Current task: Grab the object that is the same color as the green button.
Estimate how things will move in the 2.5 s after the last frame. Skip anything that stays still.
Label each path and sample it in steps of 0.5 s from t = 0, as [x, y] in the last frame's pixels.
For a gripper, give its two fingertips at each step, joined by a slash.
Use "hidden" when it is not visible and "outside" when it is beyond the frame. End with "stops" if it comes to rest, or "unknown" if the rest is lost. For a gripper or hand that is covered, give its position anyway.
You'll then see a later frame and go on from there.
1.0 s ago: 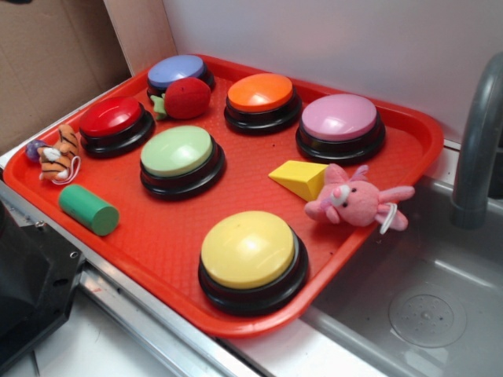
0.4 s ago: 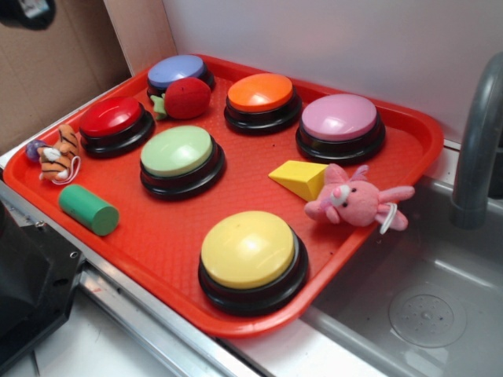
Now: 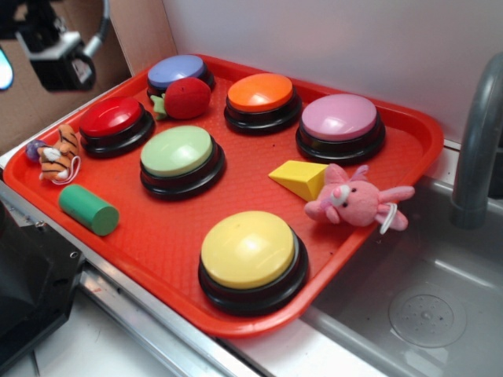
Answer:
robot's right gripper: [10, 82]/[73, 82] [47, 142]/[111, 139] [63, 182]/[126, 179] [69, 210]/[132, 206] [74, 211]/[135, 206] [84, 207]/[125, 203]

